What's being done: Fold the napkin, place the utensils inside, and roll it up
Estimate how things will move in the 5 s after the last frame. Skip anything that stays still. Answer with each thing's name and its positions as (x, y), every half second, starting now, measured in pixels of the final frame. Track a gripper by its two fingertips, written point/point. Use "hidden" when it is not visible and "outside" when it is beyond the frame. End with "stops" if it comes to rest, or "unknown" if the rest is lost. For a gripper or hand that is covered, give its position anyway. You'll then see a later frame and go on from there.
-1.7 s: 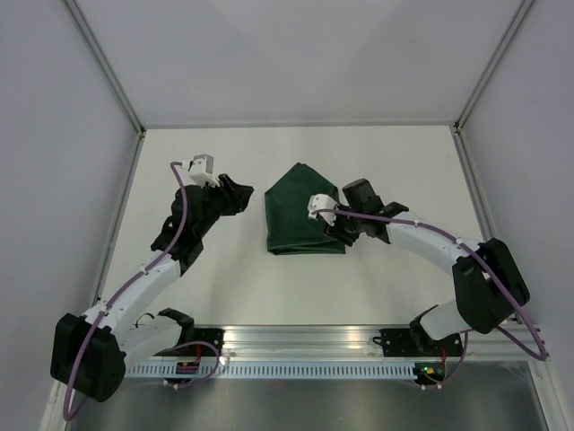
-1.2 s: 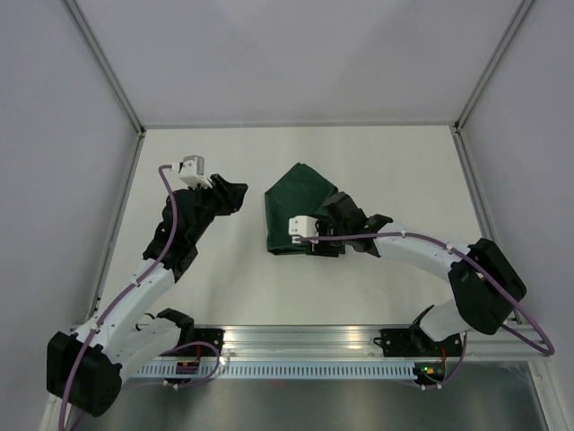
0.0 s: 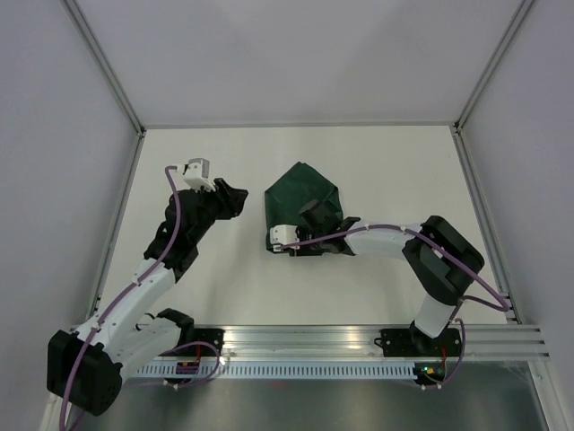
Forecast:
dark green napkin: (303, 215) (302, 214) (302, 214) (308, 220) (317, 226) (322, 227) stops
robot's left gripper: (235, 192)/(246, 191) (238, 194)/(249, 194) (242, 200)/(252, 200) (252, 218)/(260, 220) (278, 244)/(288, 251) (299, 247)/(309, 262) (310, 253)/(316, 272) (311, 247)/(317, 267) (311, 250)/(316, 271) (313, 254)/(315, 265) (317, 263)/(317, 263)
robot's right gripper: (304, 248)/(303, 237) (301, 245)/(301, 241) (303, 246)/(303, 244) (308, 250)/(308, 248) (316, 263)/(316, 262) (318, 264)/(318, 263) stops

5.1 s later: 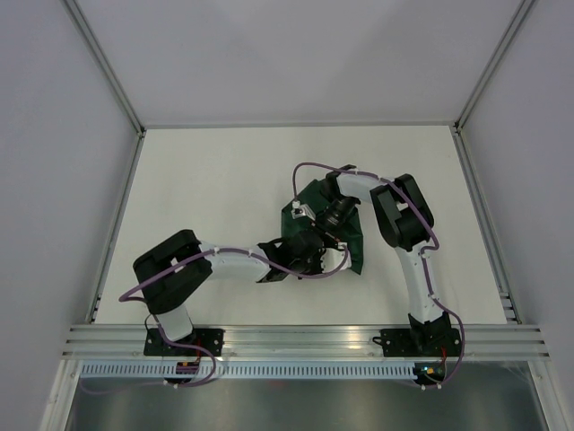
dark green napkin: (322, 229) (314, 232) (313, 231) (311, 228) (311, 228) (310, 229) (310, 229) (309, 231) (310, 233) (312, 233) (315, 234)
robot's left gripper: (317, 263)/(317, 263) (316, 263)/(316, 263) (313, 263)/(313, 263) (313, 260)/(313, 260) (313, 260)/(313, 260) (313, 261)/(313, 261) (312, 262)/(312, 262) (311, 256)/(313, 259) (294, 223)/(299, 227) (276, 225)/(285, 230) (305, 249)/(311, 260)
robot's right gripper: (322, 263)/(322, 262) (325, 255)/(326, 251) (335, 238)/(337, 231) (345, 248)/(347, 235) (328, 262)/(327, 244) (320, 273)/(318, 255) (317, 264)/(315, 257) (317, 263)/(317, 260) (319, 263)/(319, 260) stops

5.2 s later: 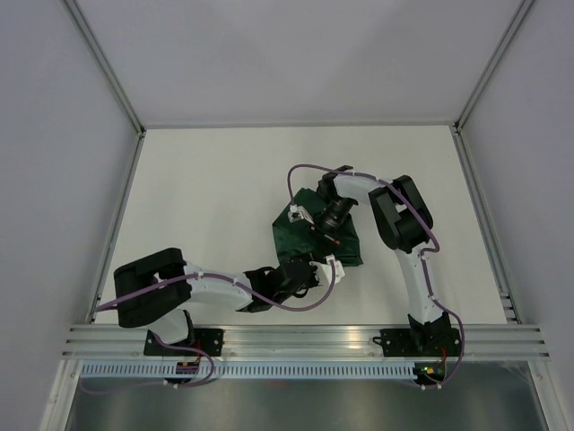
dark green napkin: (316, 234) (315, 235) (314, 235) (305, 234) (306, 238) (306, 242) (307, 244) (307, 246) (308, 248) (309, 251) (311, 253)
robot's left gripper: (312, 254)/(318, 267) (317, 256)/(321, 271) (319, 263)/(320, 263) (319, 261)/(319, 261) (319, 260)/(319, 260) (323, 266)/(323, 266) (323, 272)/(323, 272) (323, 274)/(323, 274) (316, 261)/(319, 266) (281, 217)/(290, 222) (257, 205)/(268, 209)
robot's right gripper: (321, 265)/(320, 264) (321, 265)/(321, 264) (321, 264)/(321, 263) (323, 255)/(323, 251) (355, 232)/(355, 223) (347, 258)/(348, 238) (339, 271)/(337, 250) (331, 272)/(330, 267) (330, 271)/(329, 268) (329, 278)/(329, 275) (324, 283)/(323, 282)

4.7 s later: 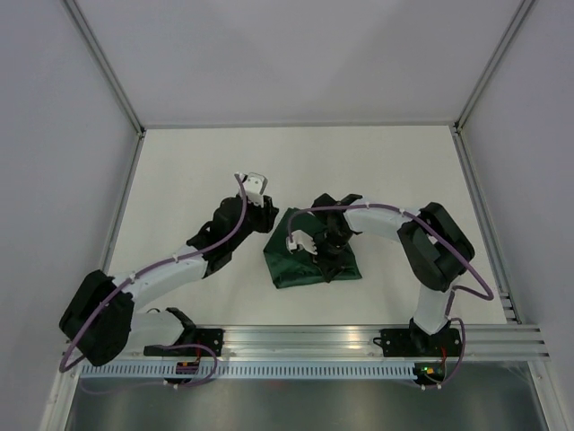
robot's left gripper: (268, 205)/(278, 209) (270, 216)/(280, 222) (300, 248)/(307, 259) (313, 266)/(318, 281) (313, 272)/(317, 288) (318, 276)/(321, 283) (320, 275)/(322, 282) (319, 274)/(322, 279) (324, 279)/(326, 283) (327, 282)/(329, 285) (326, 284)/(327, 287)
robot's right gripper: (326, 280)/(326, 278) (323, 285)/(323, 283) (323, 285)/(324, 284) (324, 284)/(324, 284) (324, 284)/(324, 284) (324, 284)/(325, 283) (325, 281)/(326, 280) (332, 234)/(334, 228) (351, 253)/(353, 235) (344, 286)/(341, 264) (342, 289)/(340, 278)

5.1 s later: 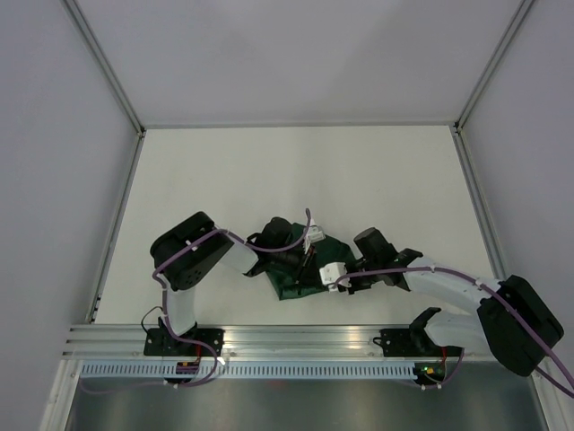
robot's left gripper: (325, 284)/(326, 287) (317, 260)/(320, 264) (283, 211)/(292, 215) (284, 228)/(292, 234) (310, 265)/(315, 276) (315, 265)/(320, 284) (319, 273)/(320, 276) stops
robot's right gripper: (341, 284)/(340, 280) (338, 281)/(337, 278) (333, 283)/(332, 281) (329, 282)/(329, 281) (330, 282)/(331, 281) (333, 282)/(333, 281) (335, 281)/(335, 280) (336, 270)/(337, 264) (351, 239)/(354, 227) (347, 276)/(346, 253) (340, 280)/(338, 261)

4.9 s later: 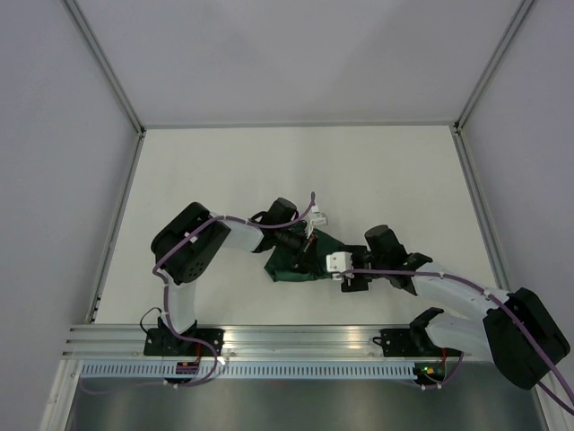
dark green napkin: (308, 257) (305, 259) (302, 264) (298, 265) (299, 263) (300, 262) (302, 262) (303, 262) stops
robot's left gripper: (322, 273)/(322, 273) (319, 271)/(320, 273) (300, 214)/(305, 217) (268, 208)/(275, 211) (292, 234)/(300, 242) (305, 265)/(311, 278) (308, 270)/(313, 287) (310, 273)/(312, 280) (315, 275)/(315, 275) (321, 273)/(321, 273) (324, 273)/(324, 273)
robot's right gripper: (342, 281)/(340, 258) (336, 273)/(335, 269) (337, 280)/(336, 275) (327, 282)/(327, 279) (324, 281)/(324, 280) (326, 280)/(327, 280) (329, 280)/(329, 280) (330, 279)/(330, 279) (331, 264)/(332, 259) (357, 233)/(359, 223) (344, 276)/(345, 254)

